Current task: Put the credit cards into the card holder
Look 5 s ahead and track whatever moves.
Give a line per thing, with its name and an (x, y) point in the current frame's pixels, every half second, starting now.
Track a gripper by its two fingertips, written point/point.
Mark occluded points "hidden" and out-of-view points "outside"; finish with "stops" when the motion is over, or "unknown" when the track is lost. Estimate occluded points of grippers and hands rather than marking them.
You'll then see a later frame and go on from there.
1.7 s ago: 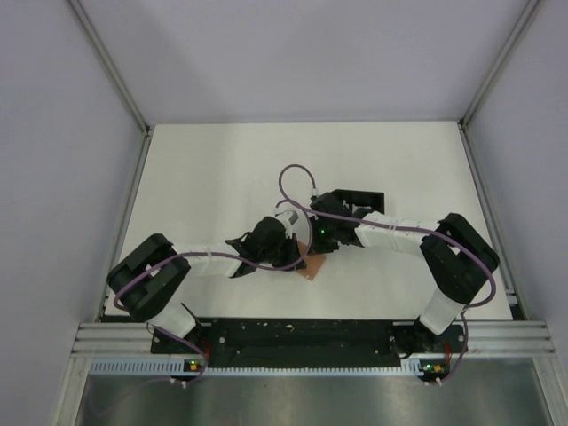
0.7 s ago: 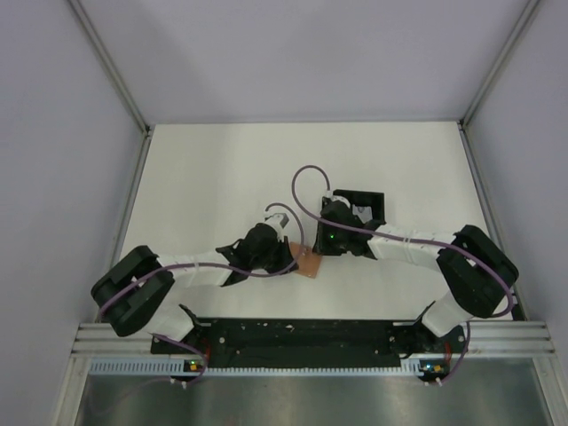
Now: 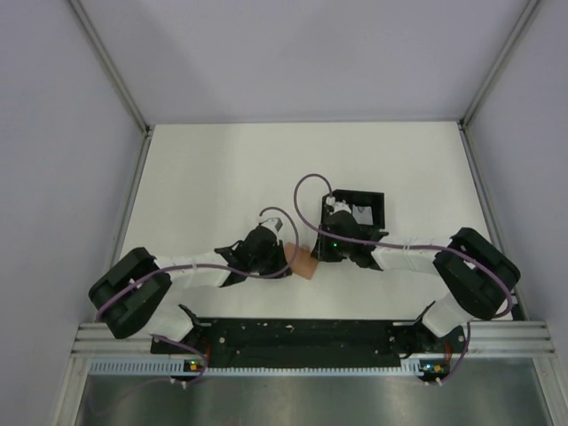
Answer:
robot's left gripper: (290, 271)/(290, 271) (278, 266)/(287, 265) (281, 265)/(291, 264) (288, 262)/(293, 261) (288, 262)/(294, 261) (287, 265)/(294, 265) (288, 266)/(294, 266) (297, 255)/(297, 255) (301, 261)/(301, 261) (306, 263)/(306, 263) (307, 262)/(307, 262)
robot's right gripper: (312, 255)/(317, 255) (310, 266)/(315, 267) (306, 273)/(311, 274) (307, 273)/(314, 274) (317, 265)/(326, 266) (322, 258)/(327, 258) (325, 256)/(329, 256) (325, 256)/(329, 256) (323, 257)/(327, 257) stops

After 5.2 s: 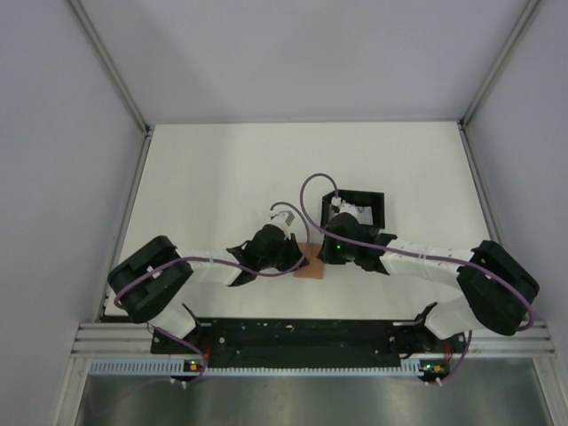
robot's right gripper: (320, 255)/(322, 255) (320, 252)/(321, 252) (318, 254)/(319, 254) (321, 249)/(322, 249) (329, 260)/(330, 260) (327, 256)/(328, 256) (324, 255)/(324, 255) (321, 256)/(322, 256) (319, 255)/(320, 255) (317, 251)/(317, 251) (312, 247)/(313, 247)

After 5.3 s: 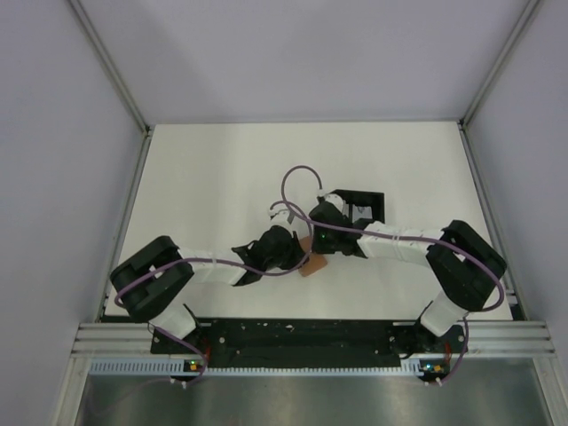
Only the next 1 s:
brown leather card holder: (309, 256) (297, 259) (294, 259)
robot's left gripper: (306, 257)/(307, 257) (273, 258)/(291, 258) (234, 243)/(262, 235)
robot's right gripper: (313, 247)/(314, 247) (321, 249)/(330, 249) (349, 243)/(377, 249)

